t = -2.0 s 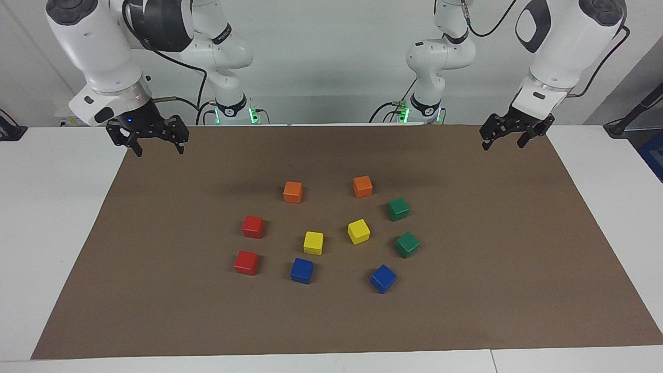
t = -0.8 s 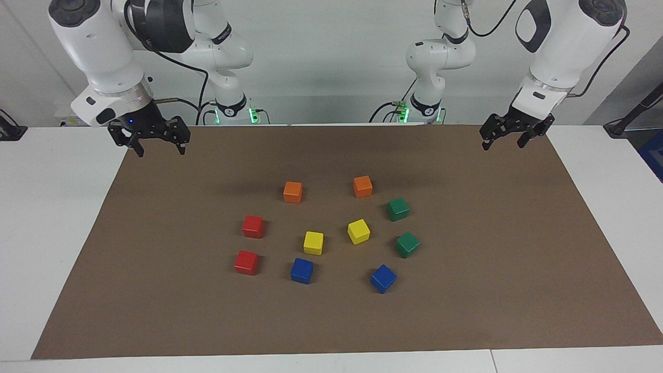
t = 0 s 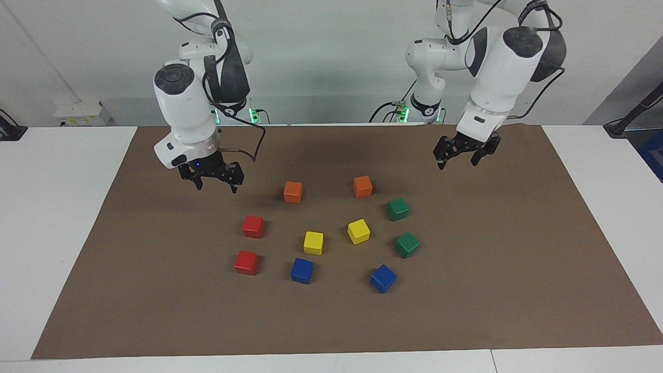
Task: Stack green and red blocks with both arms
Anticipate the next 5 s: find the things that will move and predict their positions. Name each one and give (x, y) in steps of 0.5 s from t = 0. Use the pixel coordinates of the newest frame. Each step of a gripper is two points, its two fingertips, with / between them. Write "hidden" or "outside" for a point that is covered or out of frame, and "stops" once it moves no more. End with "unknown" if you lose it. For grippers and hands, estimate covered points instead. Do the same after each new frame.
red block: (253, 226) (253, 226) (253, 226) (253, 226) (253, 226) (249, 226) (217, 223) (177, 218) (180, 222) stops
green block: (398, 209) (398, 209) (398, 209) (397, 210) (411, 212) (472, 214) (491, 217) stops
robot's left gripper: (443, 168)/(473, 164) (402, 199)/(429, 195) (386, 212)/(411, 206) (384, 216)/(408, 208) (390, 220)/(403, 214) (476, 217)/(492, 216) (479, 223)/(496, 224) (477, 223)/(493, 224) (483, 220)/(512, 219) (445, 227)/(469, 213) (411, 255)/(434, 239)
robot's right gripper: (202, 188)/(234, 191) (223, 206)/(252, 211) (231, 217)/(259, 223) (237, 225)/(264, 231) (243, 227)/(267, 231) (248, 229)/(263, 232) (202, 221)/(219, 222) (169, 220)/(186, 220) (173, 224)/(189, 226) (171, 221)/(198, 224) (182, 211)/(214, 213)

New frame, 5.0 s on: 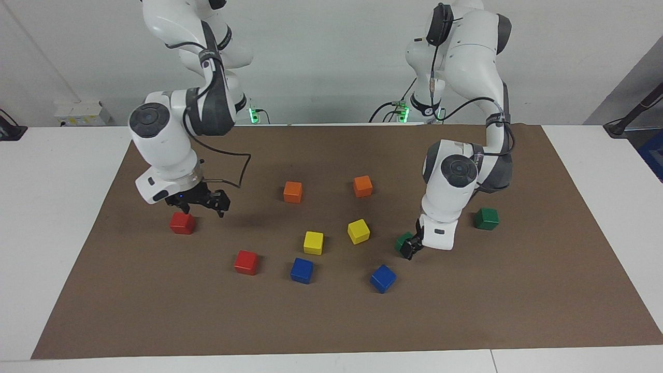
red block: (247, 262) (247, 262) (247, 262) (247, 262) (247, 263) (221, 246) (183, 220) (173, 217) stops
green block: (407, 245) (407, 245) (407, 245) (407, 245) (406, 245) (411, 243) (447, 232) (507, 216) (499, 214) stops
robot's left gripper: (411, 257)/(433, 241) (397, 261)/(420, 245) (399, 261)/(422, 246) (400, 253)/(423, 237) (401, 260)/(420, 241) (398, 252)/(412, 238) (451, 233)/(465, 225) (495, 217)/(513, 217) (488, 212)/(505, 213) stops
robot's right gripper: (187, 211)/(219, 214) (224, 241)/(254, 247) (229, 254)/(258, 261) (231, 262)/(260, 269) (237, 266)/(253, 270) (216, 249)/(234, 252) (167, 216)/(185, 218) (167, 221)/(184, 223) (169, 220)/(186, 222) (167, 217)/(187, 220) (162, 215)/(191, 218)

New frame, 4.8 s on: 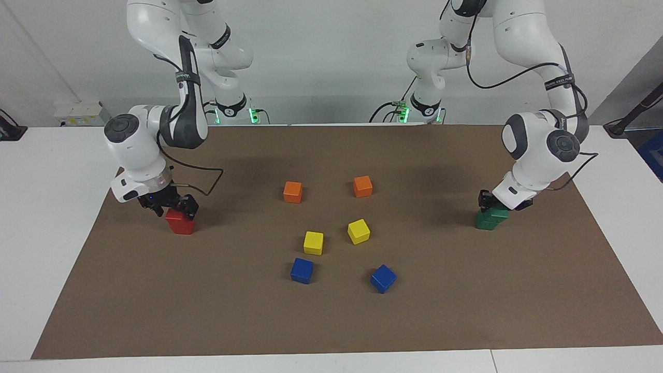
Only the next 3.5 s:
robot's left gripper: (485, 209)/(501, 211) (479, 206)/(507, 209) (489, 205)/(519, 208) (503, 164)/(537, 165) (498, 152)/(531, 152) (497, 159)/(530, 158) (497, 153)/(531, 153) (496, 152)/(529, 152)
robot's right gripper: (162, 215)/(191, 219) (162, 203)/(194, 206) (153, 163)/(189, 162) (148, 144)/(185, 143) stops

